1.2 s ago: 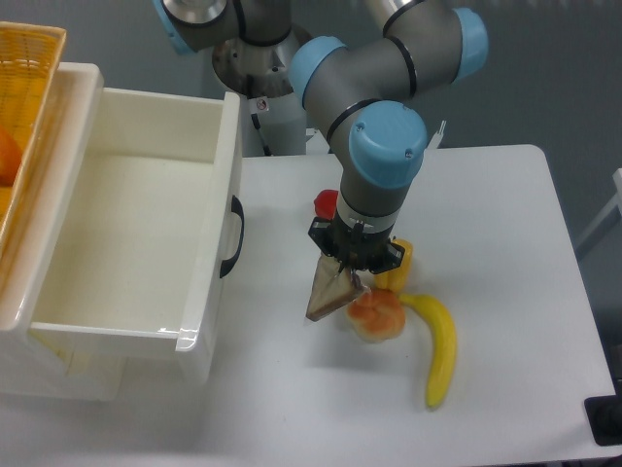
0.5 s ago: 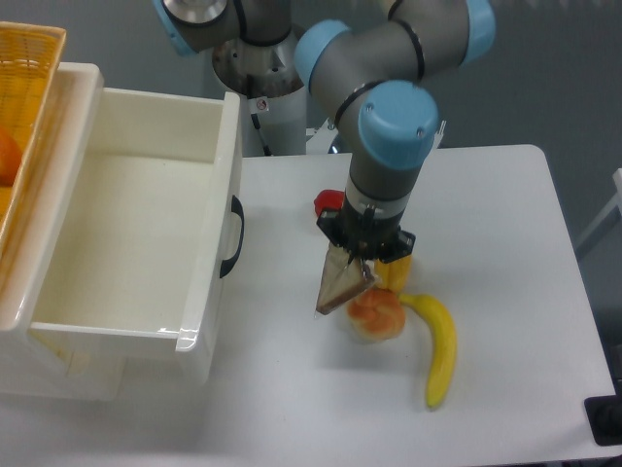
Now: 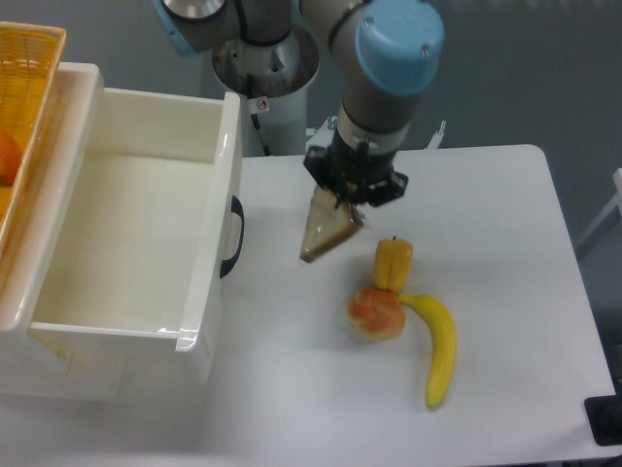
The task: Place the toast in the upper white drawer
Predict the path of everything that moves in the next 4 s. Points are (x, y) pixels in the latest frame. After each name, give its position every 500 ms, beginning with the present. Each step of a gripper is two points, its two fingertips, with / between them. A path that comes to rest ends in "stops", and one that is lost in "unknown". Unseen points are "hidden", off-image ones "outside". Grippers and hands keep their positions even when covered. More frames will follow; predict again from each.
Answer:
slice of toast: (328, 225) (294, 164) (252, 123) (216, 138) (177, 178) (153, 202) (169, 224) (180, 241) (173, 243)
gripper: (357, 211)/(347, 208) (322, 143)/(311, 139) (274, 102)/(263, 98) (239, 118)/(226, 114) (196, 160)/(182, 156) (178, 184)/(164, 180) (164, 191)/(146, 186) (169, 195)/(131, 182) (217, 198)/(154, 177)

